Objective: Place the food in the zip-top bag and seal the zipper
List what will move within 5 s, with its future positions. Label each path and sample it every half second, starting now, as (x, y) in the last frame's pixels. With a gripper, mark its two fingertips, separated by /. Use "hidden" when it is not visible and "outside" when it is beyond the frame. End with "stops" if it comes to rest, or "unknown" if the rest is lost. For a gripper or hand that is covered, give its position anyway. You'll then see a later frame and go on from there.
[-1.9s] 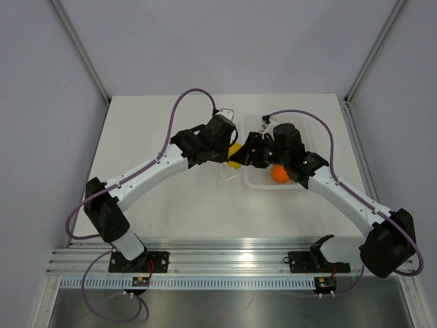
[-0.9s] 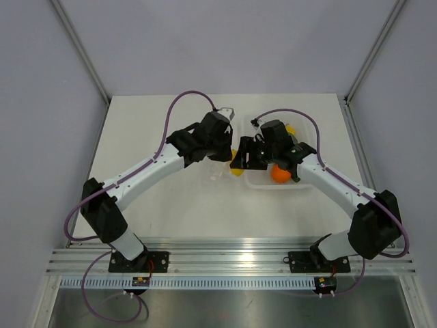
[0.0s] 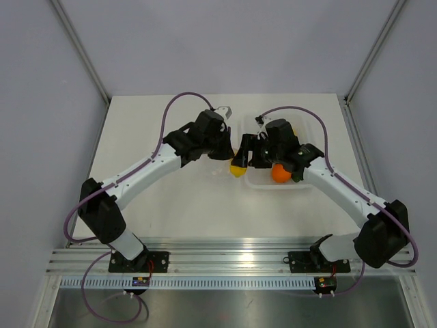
yellow lemon: (238, 164) (242, 167) (243, 168) (246, 167) (246, 166) (236, 165) (232, 160) (241, 163) (244, 162) (246, 161) (254, 150)
clear zip-top bag: (229, 163) (232, 164) (233, 165) (236, 164) (236, 164) (233, 160) (232, 157) (238, 160) (240, 159) (241, 157) (248, 148)
robot's left gripper: (234, 155)/(234, 155) (240, 156)/(240, 156) (240, 157)/(240, 157) (242, 157)/(243, 157) (243, 157)/(243, 157) (244, 157)/(244, 157) (244, 156)/(244, 156) (244, 155)/(244, 155) (246, 155)/(246, 155) (247, 152)/(247, 152) (254, 141)/(254, 141)
robot's right gripper: (232, 163)/(248, 163) (241, 161)/(245, 161) (242, 156)/(242, 156) (262, 149)/(262, 149) (263, 167)/(263, 167) (245, 171)/(245, 171) (242, 162)/(242, 162) (247, 159)/(247, 159) (260, 158)/(260, 158) (264, 169)/(266, 170) (265, 164)/(267, 164)

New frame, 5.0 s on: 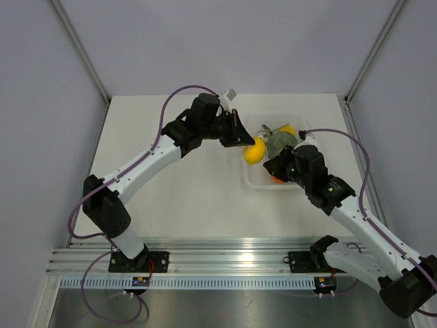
yellow lemon: (254, 150) (258, 149) (255, 149) (256, 148) (263, 154) (257, 153) (257, 144) (257, 147) (257, 147) (257, 150) (253, 154)
clear zip-top bag: (248, 148) (254, 143) (253, 138) (254, 137) (256, 151) (251, 151) (250, 144) (250, 147) (250, 147) (252, 150) (251, 156)
robot's left gripper: (254, 141)/(254, 141) (259, 140)/(259, 140) (263, 142)/(263, 142) (265, 145)/(265, 145) (265, 146)/(265, 146) (257, 144)/(257, 144) (253, 134)/(253, 134) (253, 135)/(253, 135) (252, 136)/(252, 136) (251, 138)/(251, 138) (245, 147)/(245, 147)
robot's right gripper: (265, 164)/(267, 164) (266, 157)/(268, 157) (264, 154)/(265, 154) (265, 153)/(267, 153) (274, 158)/(281, 162) (274, 165)/(280, 173) (265, 157)/(270, 167) (261, 155)/(266, 164) (262, 153)/(266, 161) (264, 154)/(268, 162) (263, 158)/(268, 166)

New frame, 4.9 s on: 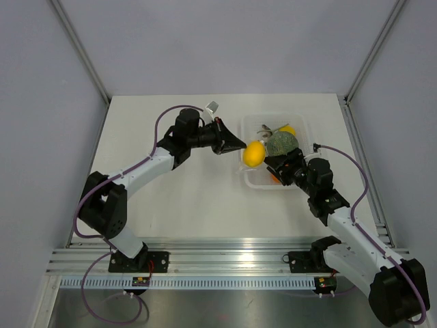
yellow lemon: (254, 154) (247, 154) (238, 150) (236, 157) (235, 163) (235, 166) (236, 166) (236, 166) (235, 168) (231, 170) (230, 172)
clear zip-top bag: (251, 156) (245, 155) (236, 152) (234, 159) (233, 166) (233, 170) (234, 172) (235, 172) (234, 173) (230, 174) (227, 175)
robot's left gripper: (246, 145)/(246, 145) (237, 149)/(237, 149) (228, 146)/(228, 146) (225, 152)/(225, 152) (225, 162)/(225, 162) stops
robot's right gripper: (263, 158)/(268, 166) (256, 152)/(260, 159) (245, 147)/(249, 154) (241, 153)/(246, 159) (242, 161)/(248, 168) (243, 162)/(253, 169) (244, 154)/(254, 162) (240, 156)/(251, 163) (239, 164)/(246, 167) (234, 168)/(239, 170) (233, 171)/(237, 172)

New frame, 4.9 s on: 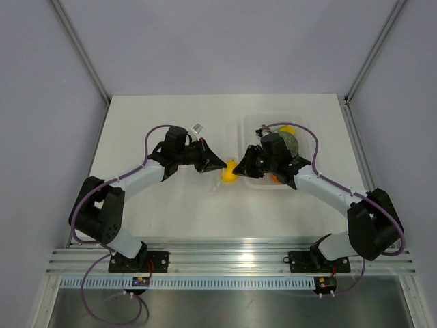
yellow lemon: (230, 172) (228, 175) (227, 176) (225, 177) (224, 177) (223, 176) (219, 176) (215, 163) (218, 173) (222, 179) (221, 183)
clear zip-top bag: (227, 174) (226, 178) (226, 178) (225, 178) (223, 176) (222, 175) (219, 174) (213, 159) (216, 168) (219, 174) (219, 178)
robot's left gripper: (226, 165)/(226, 165) (226, 165)/(226, 165) (225, 164)/(225, 164) (214, 159)/(223, 157) (192, 167)/(209, 171) (203, 177)/(220, 184) (214, 175)/(214, 175) (202, 164)/(202, 164) (207, 172)/(207, 172) (208, 177)/(208, 177) (207, 182)/(207, 182)
robot's right gripper: (234, 171)/(236, 172) (234, 165)/(240, 167) (238, 169)/(241, 170) (227, 157)/(227, 157) (223, 163)/(223, 163) (222, 162)/(222, 162) (220, 162)/(222, 163) (234, 148)/(245, 146) (244, 171)/(253, 157) (236, 166)/(240, 149) (235, 168)/(232, 151)

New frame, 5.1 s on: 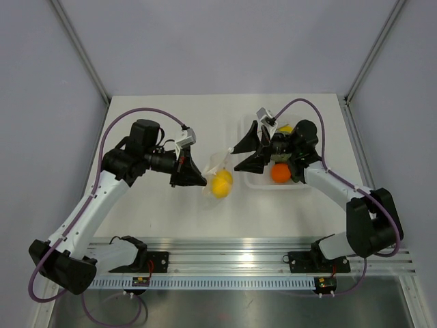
yellow lemon: (221, 184) (221, 184) (221, 183) (222, 182) (225, 177) (227, 176) (231, 183) (233, 186) stops
clear zip-top bag: (218, 179) (218, 179) (218, 179) (219, 177) (220, 171) (223, 171) (229, 179) (231, 182) (229, 182) stops
robot's left gripper: (207, 182)/(207, 182) (207, 182)/(207, 182) (207, 182)/(207, 182) (207, 182)/(207, 182) (196, 153)/(204, 171) (210, 153)/(219, 169) (224, 153)/(229, 164) (232, 158)/(235, 166) (232, 163)/(236, 174) (233, 167)/(235, 172) (234, 170)/(234, 171)
robot's right gripper: (235, 167)/(231, 152) (231, 161)/(228, 156) (230, 159)/(228, 155) (227, 160)/(227, 160) (228, 161)/(228, 161) (229, 164)/(229, 164) (234, 170)/(234, 170) stops

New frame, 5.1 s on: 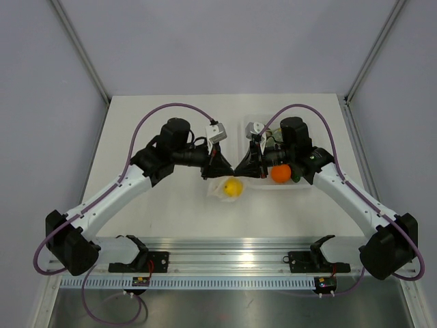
yellow lemon: (233, 187) (228, 199) (226, 199) (225, 199) (223, 199) (222, 199) (221, 201) (221, 199) (224, 196) (229, 189) (231, 188)
clear zip-top bag: (227, 186) (223, 195) (222, 195) (221, 195) (220, 195) (219, 196) (219, 198) (218, 196) (219, 193) (224, 187) (226, 185)
robot's left gripper: (234, 171)/(235, 173) (234, 177)/(234, 178) (233, 177)/(233, 178) (233, 178)/(233, 179) (231, 179)/(231, 180) (232, 179)/(232, 180) (231, 180)/(231, 181) (231, 179)/(232, 180) (231, 178)/(231, 179) (233, 174)/(233, 175) (232, 174)/(233, 177)
robot's right gripper: (233, 174)/(233, 173) (234, 176)/(234, 171) (236, 181)/(235, 174) (232, 181)/(232, 179) (232, 180)/(232, 180) (233, 171)/(233, 171) (235, 181)/(236, 171) (233, 192)/(234, 176) (227, 183)/(227, 183) (230, 175)/(230, 175) (234, 171)/(234, 171)

